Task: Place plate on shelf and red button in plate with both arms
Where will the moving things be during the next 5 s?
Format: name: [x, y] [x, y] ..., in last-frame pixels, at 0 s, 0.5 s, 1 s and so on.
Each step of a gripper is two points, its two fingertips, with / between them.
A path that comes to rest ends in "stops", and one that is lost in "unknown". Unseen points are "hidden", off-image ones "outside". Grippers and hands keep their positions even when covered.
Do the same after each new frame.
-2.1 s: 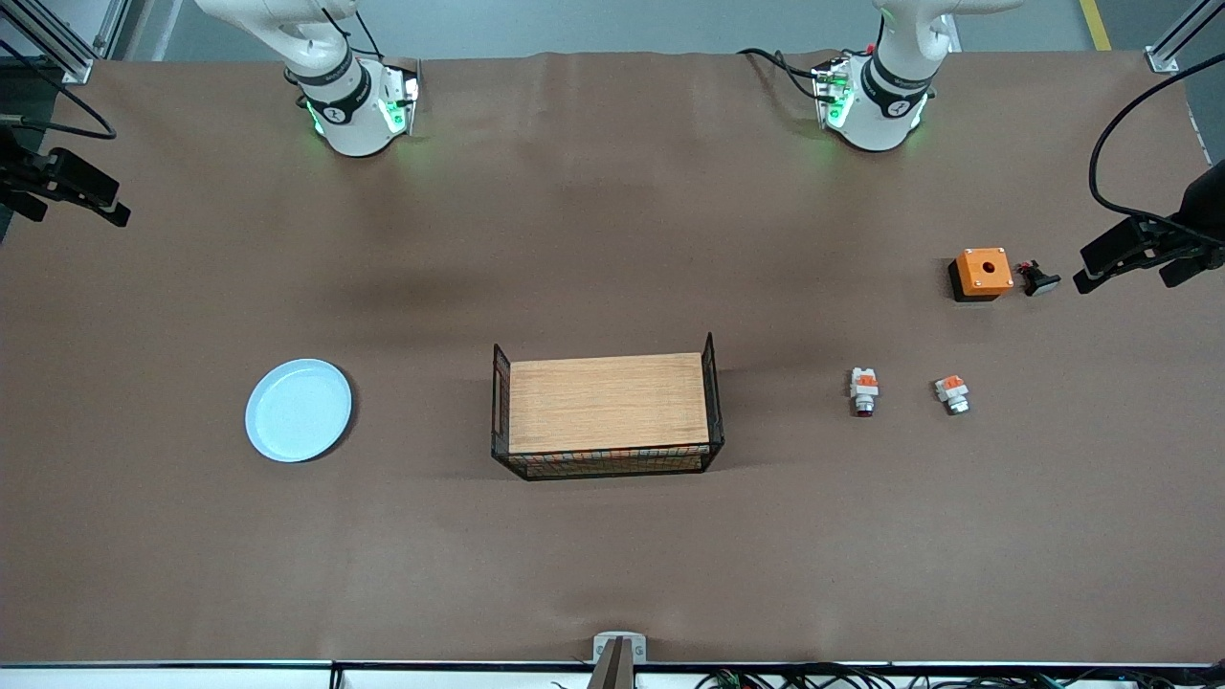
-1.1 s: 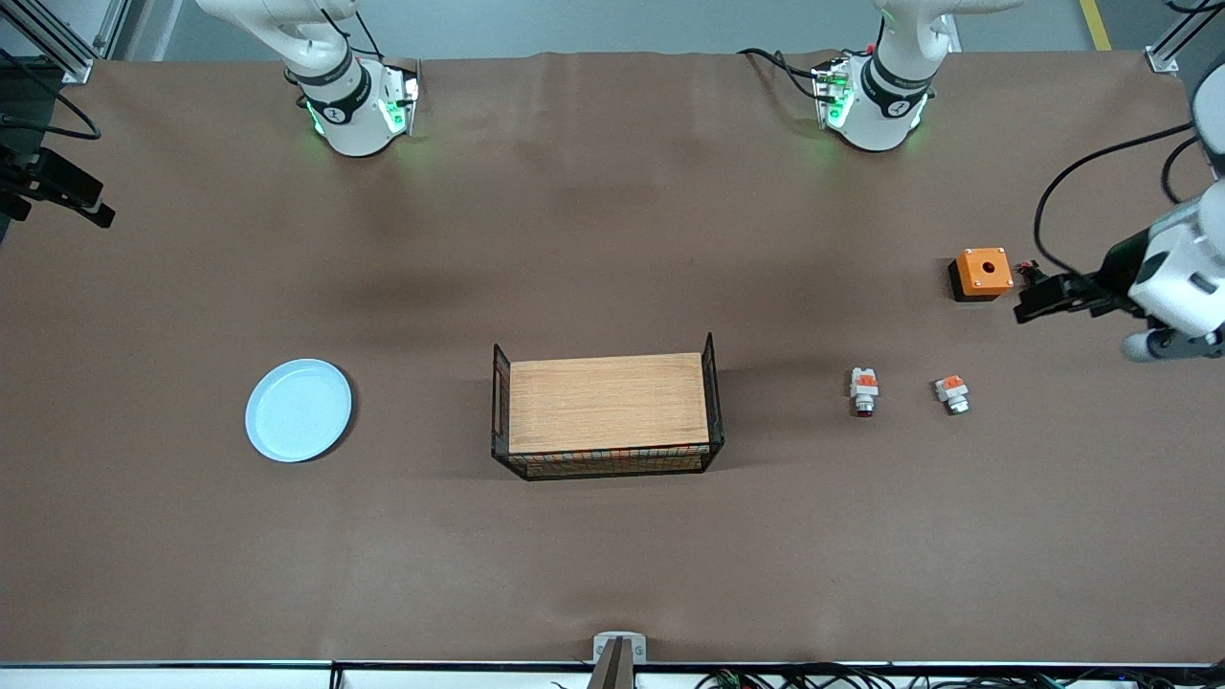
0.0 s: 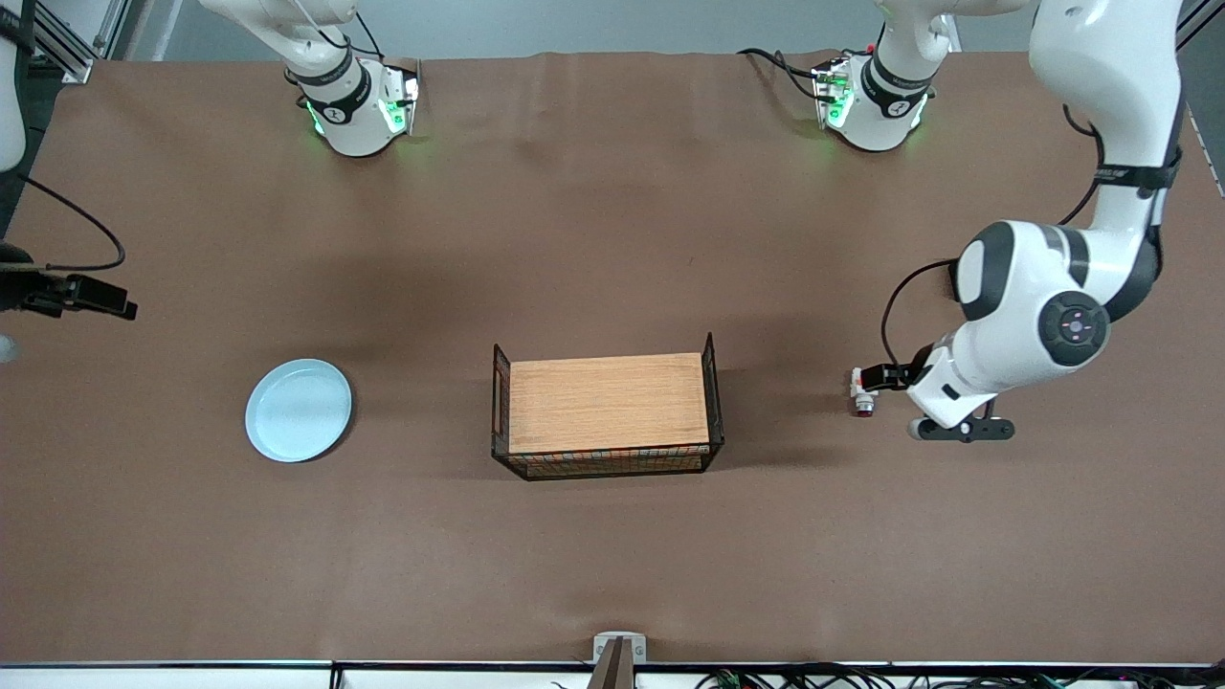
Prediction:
light blue plate: [299, 410] [299, 410] [299, 410] [299, 410] [299, 410] [299, 410] [292, 402] [283, 392] [274, 382] [296, 339] [396, 302]
red button with white and orange body: [863, 390] [863, 390] [863, 390] [863, 390] [863, 390] [863, 390] [872, 392] [885, 395] [898, 397] [929, 389] [900, 371]
robot's left gripper: [869, 387]/[924, 387] [851, 390]/[902, 392] [845, 386]/[895, 389] [841, 389]/[888, 392] [848, 390]/[876, 392] [851, 391]/[873, 392] [852, 393]/[873, 394] [859, 401]/[881, 401] [877, 396]/[900, 396] [911, 382]/[938, 377] [882, 375]/[908, 365]
robot's right gripper: [62, 311]/[130, 313] [93, 367]/[156, 368] [154, 409]/[208, 412] [201, 416]/[248, 421] [220, 411]/[266, 417] [232, 406]/[274, 411] [254, 408]/[269, 410] [250, 410]/[252, 411] [225, 371]/[226, 372] [239, 293]/[241, 294] [361, 239]/[362, 242]

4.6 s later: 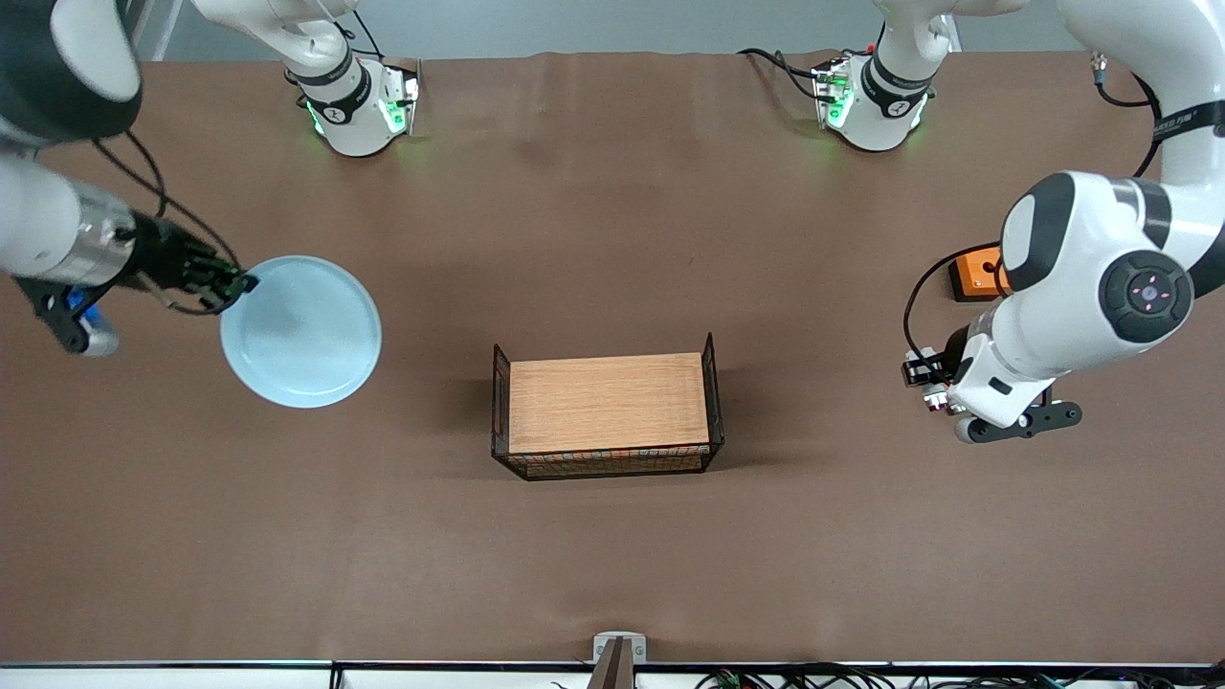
light blue plate: [300, 331] [411, 301] [519, 293] [558, 329] [584, 358] [593, 375] [597, 386] stops
red button with white and orange body: [934, 387] [892, 369] [836, 352] [811, 361] [796, 367] [797, 370] [799, 372] [802, 373] [759, 374] [717, 374] [674, 375]
robot's left gripper: [911, 380]/[938, 375] [874, 373]/[899, 362] [821, 358]/[844, 343] [786, 368]/[807, 351] [781, 378]/[800, 359] [782, 380]/[800, 360] [784, 381]/[802, 361] [786, 382]/[804, 362] [780, 380]/[798, 359] [729, 369]/[742, 345] [668, 390]/[674, 363]
robot's right gripper: [252, 282]/[254, 283] [381, 235]/[382, 237] [502, 223]/[503, 225] [565, 261]/[565, 263] [580, 299]/[580, 301] [595, 315]/[595, 317] [595, 327]/[595, 329] [593, 329]/[593, 336] [591, 315]/[590, 359] [548, 296]/[557, 354] [416, 290]/[448, 350]

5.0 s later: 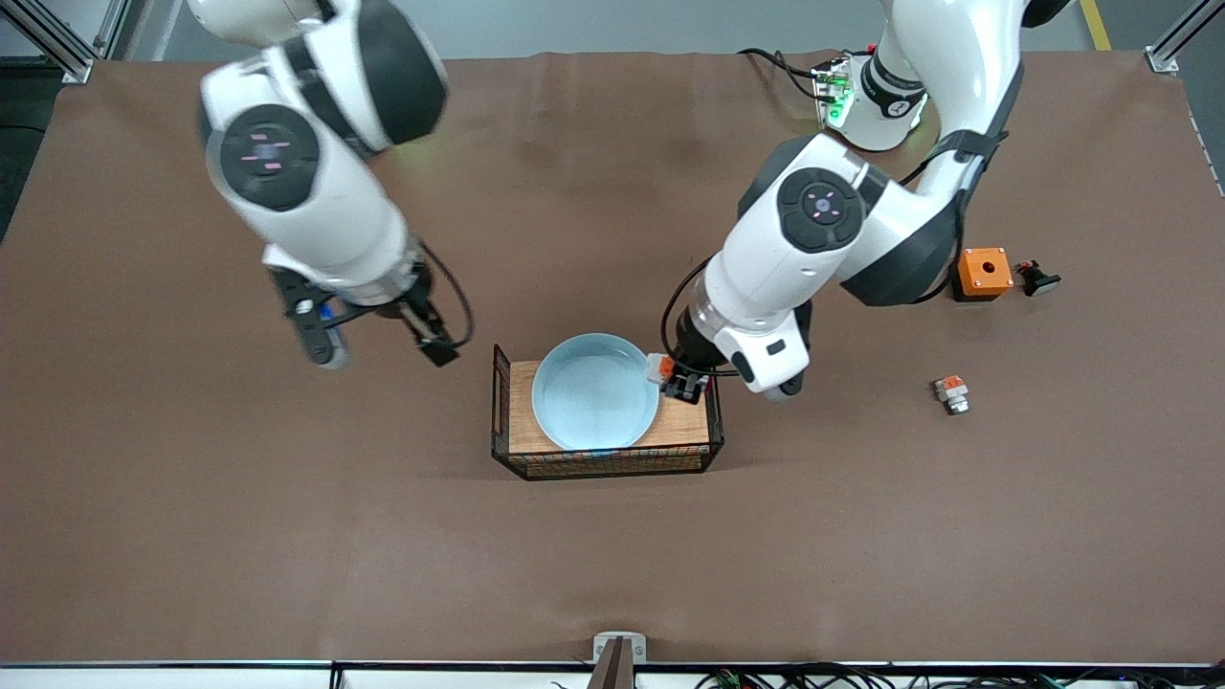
red button with white and orange body: [674, 375] [639, 380] [604, 386] [603, 396] [605, 406] stops
robot's left gripper: [668, 390]/[674, 363] [614, 397]/[619, 371] [590, 401]/[596, 377] [595, 413]/[601, 390] [597, 420]/[602, 396] [593, 436]/[604, 383] [635, 440]/[650, 384] [744, 423]/[787, 377] [850, 402]/[908, 378] [932, 372]/[995, 357] [1008, 355]/[1074, 340]
robot's right gripper: [416, 290]/[448, 350] [243, 301]/[296, 346] [137, 314]/[199, 343] [106, 324]/[176, 341] [86, 327]/[160, 336] [76, 326]/[150, 336] [51, 291]/[124, 301] [58, 263]/[131, 272] [64, 245]/[140, 251] [48, 236]/[126, 244] [39, 230]/[118, 237]

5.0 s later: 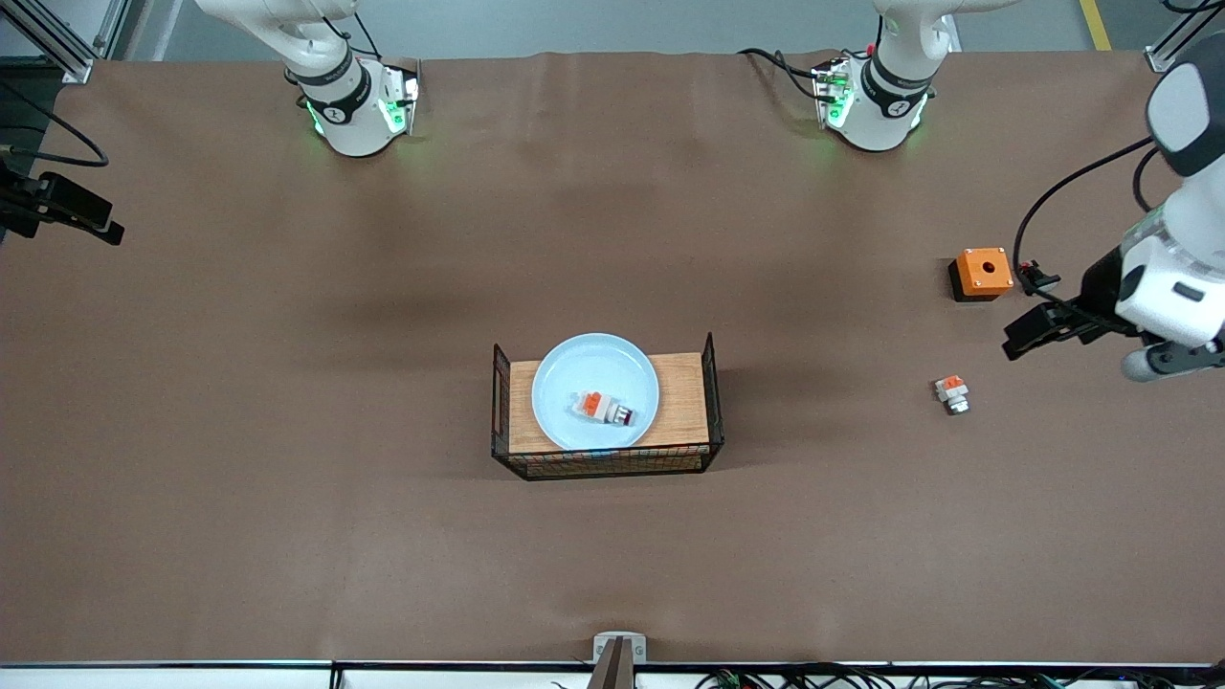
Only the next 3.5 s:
robot's left gripper: [1008, 355]/[1074, 340] [1068, 324]/[1142, 310] [1088, 322]/[1162, 307] [1084, 322]/[1159, 307] [1082, 321]/[1156, 307] [1079, 322]/[1154, 307] [1084, 321]/[1159, 307] [1087, 289]/[1164, 275]

